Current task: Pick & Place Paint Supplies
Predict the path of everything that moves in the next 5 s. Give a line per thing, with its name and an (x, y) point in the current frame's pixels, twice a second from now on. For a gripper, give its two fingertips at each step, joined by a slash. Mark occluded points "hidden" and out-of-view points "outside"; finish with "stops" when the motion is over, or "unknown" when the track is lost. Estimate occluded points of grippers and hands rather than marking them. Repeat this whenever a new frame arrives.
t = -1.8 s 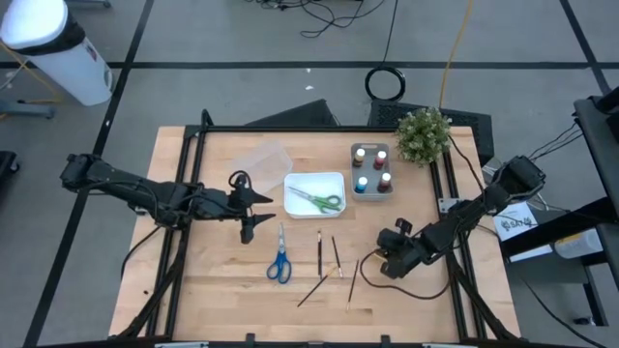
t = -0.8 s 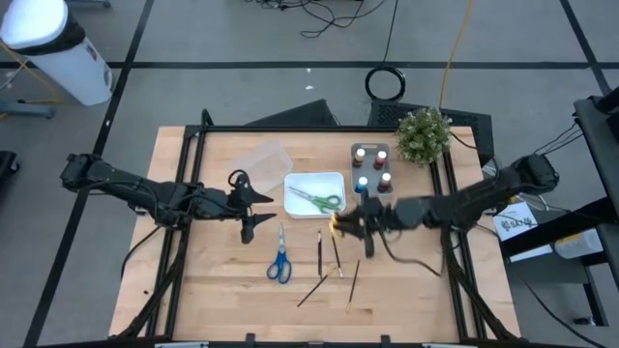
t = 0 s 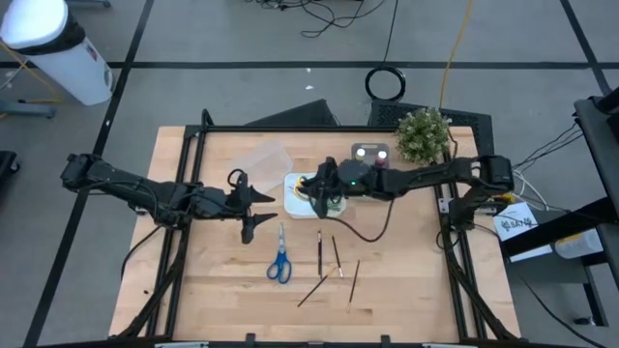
blue scissors: (280, 259) (280, 259) (280, 259) (282, 259) (289, 259) (296, 258) (306, 253) (311, 250) (311, 249) (312, 243) (312, 236)
long thin paintbrush: (316, 287) (316, 287) (316, 287) (316, 287) (316, 288) (316, 288) (320, 291) (323, 295) stops
white-tipped paintbrush: (319, 252) (319, 252) (319, 252) (319, 252) (320, 252) (321, 252) (327, 247) (334, 241) stops
thin dark paintbrush: (320, 256) (320, 256) (320, 256) (321, 256) (323, 256) (326, 255) hidden hidden hidden hidden (341, 243)
robot's left gripper: (276, 200)/(277, 214) (276, 200)/(277, 214) (276, 200)/(278, 214) (279, 234)/(278, 247) (267, 254)/(268, 266) (277, 265)/(279, 277) (310, 243)/(312, 255) (308, 233)/(308, 249) (301, 225)/(301, 241) stops
robot's right gripper: (298, 187)/(299, 184) (303, 192)/(304, 190) (301, 196)/(306, 186) (303, 259)/(301, 246) (316, 295)/(311, 281) (317, 299)/(313, 286) (314, 287)/(312, 274) (317, 255)/(319, 245) (320, 255)/(322, 247) (321, 251)/(322, 247) (315, 247)/(316, 243)

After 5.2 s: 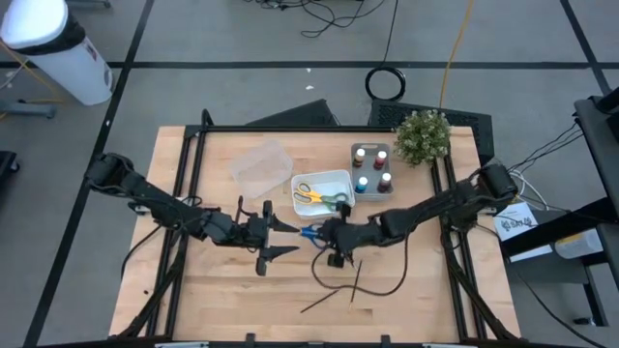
blue scissors: (312, 233) (317, 219) (321, 205) (325, 197) stops
long thin paintbrush: (323, 298) (323, 298) (323, 298) (323, 298) (323, 298) (323, 296) (322, 292) (320, 287) (317, 276) (312, 261) (308, 253)
robot's left gripper: (300, 231)/(299, 247) (300, 232)/(299, 248) (300, 232)/(299, 248) (300, 232)/(299, 248) (300, 232)/(299, 249) (300, 233)/(299, 249) (300, 233)/(299, 249) (300, 233)/(299, 249) (299, 236)/(298, 252) (294, 248)/(292, 264) (293, 248)/(291, 264)
robot's right gripper: (316, 236)/(317, 232) (332, 198)/(333, 194) (338, 200)/(340, 197) (329, 204)/(336, 190) (336, 271)/(335, 253) (341, 294)/(338, 280) (344, 287)/(343, 281) (344, 284)/(344, 284) (338, 273)/(338, 273) (333, 258)/(333, 258) (329, 253)/(329, 253)

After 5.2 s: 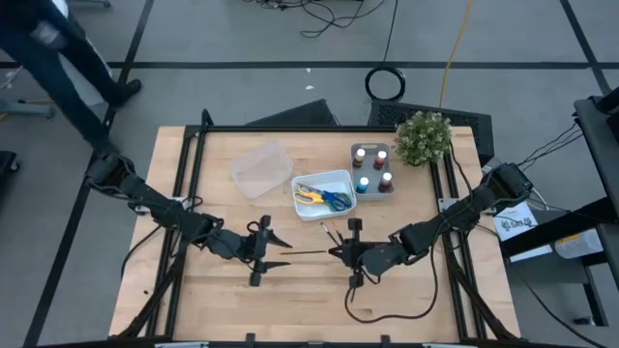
long thin paintbrush: (307, 252) (306, 252) (301, 241) (297, 231) (277, 207) (255, 179) (262, 174) (264, 170) stops
robot's left gripper: (293, 248)/(291, 264) (293, 243)/(292, 259) (293, 249)/(292, 254) (291, 240)/(291, 241) (265, 205)/(266, 205) (252, 182)/(253, 183) (253, 175)/(260, 182) (267, 187)/(272, 198) stops
robot's right gripper: (329, 251)/(329, 251) (327, 251)/(327, 251) (327, 251)/(327, 251) (328, 254)/(328, 252) (336, 268)/(336, 261) (335, 268)/(334, 261) (334, 267)/(334, 260) (338, 298)/(335, 292) (343, 312)/(339, 306) (354, 312)/(347, 302) (347, 295)/(345, 291)

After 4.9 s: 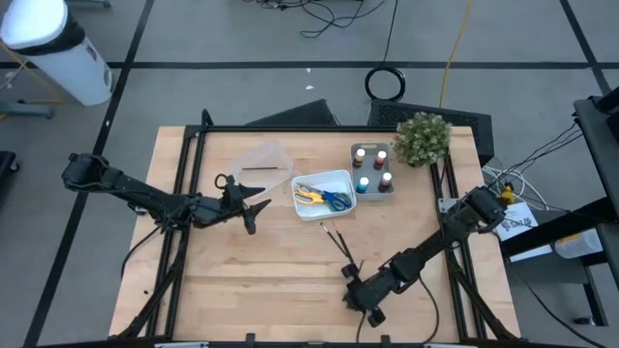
thin brown paintbrush: (355, 285) (349, 284) (341, 283) (328, 276) (324, 263) (324, 262) (321, 259) (307, 244) (277, 213) (260, 184) (260, 180)
robot's left gripper: (266, 189)/(272, 200) (266, 189)/(272, 200) (266, 189)/(272, 200) (275, 204)/(277, 215) (306, 242)/(303, 258) (337, 250)/(335, 266) (334, 262)/(334, 263) (314, 242)/(314, 242) (282, 203)/(282, 203) (261, 173)/(262, 173) (254, 172)/(258, 176)
robot's right gripper: (349, 298)/(346, 293) (342, 285)/(342, 285) (328, 287)/(328, 287) (314, 276)/(314, 276) (312, 263)/(312, 263) (314, 263)/(314, 263) (314, 264)/(314, 264) (314, 261)/(314, 259) (324, 233)/(327, 225) (325, 215)/(329, 205) (320, 214)/(323, 204)

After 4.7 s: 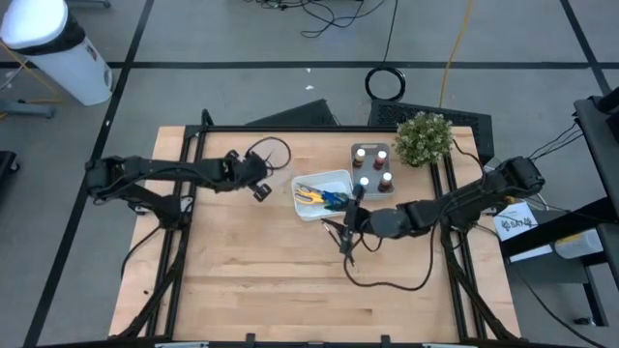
short black paintbrush: (346, 250) (346, 250) (346, 250) (346, 250) (346, 250) (348, 250) (351, 248) (350, 248) (348, 252) (346, 248) (339, 239)
white-tipped paintbrush: (335, 241) (335, 241) (335, 241) (335, 241) (335, 241) (335, 241) (335, 241) (335, 241) (323, 248) (313, 256) (309, 259)
thin dark paintbrush: (341, 243) (341, 243) (341, 243) (341, 243) (341, 243) (338, 243) (338, 244) (338, 244) (328, 251) (321, 258) (319, 261)
robot's left gripper: (258, 173)/(259, 173) (253, 169)/(259, 176) (285, 162)/(291, 172) (306, 175)/(307, 188) (298, 187)/(299, 201) (298, 187)/(299, 200) (298, 187)/(298, 201) (298, 187)/(298, 201) (298, 187)/(298, 201) (299, 189)/(300, 202) (312, 195)/(312, 209)
robot's right gripper: (322, 217)/(324, 208) (321, 212)/(323, 202) (330, 244)/(331, 234) (329, 251)/(330, 241) (351, 261)/(353, 254) (354, 266)/(355, 259) (362, 263)/(364, 255) (364, 260)/(366, 253) (366, 256)/(366, 255) (364, 252)/(364, 251) (360, 245)/(360, 245)

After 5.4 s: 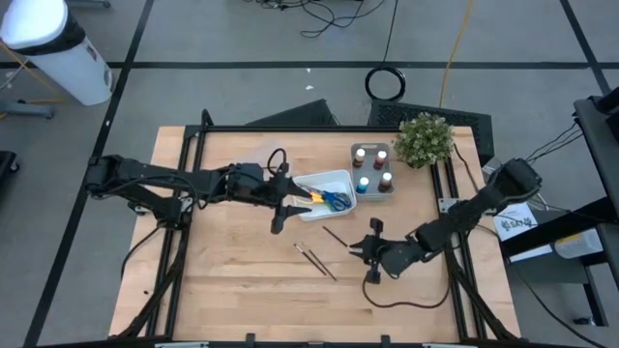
robot's left gripper: (312, 196)/(311, 209) (312, 196)/(311, 209) (312, 196)/(311, 210) (312, 196)/(311, 210) (315, 220)/(313, 233) (321, 242)/(318, 255) (323, 237)/(321, 249) (327, 236)/(324, 248) (330, 239)/(328, 251) (340, 240)/(338, 252) (336, 250)/(336, 251)
robot's right gripper: (348, 251)/(348, 247) (345, 250)/(347, 239) (362, 247)/(362, 247) (354, 249)/(354, 249) (352, 248)/(352, 248) stops

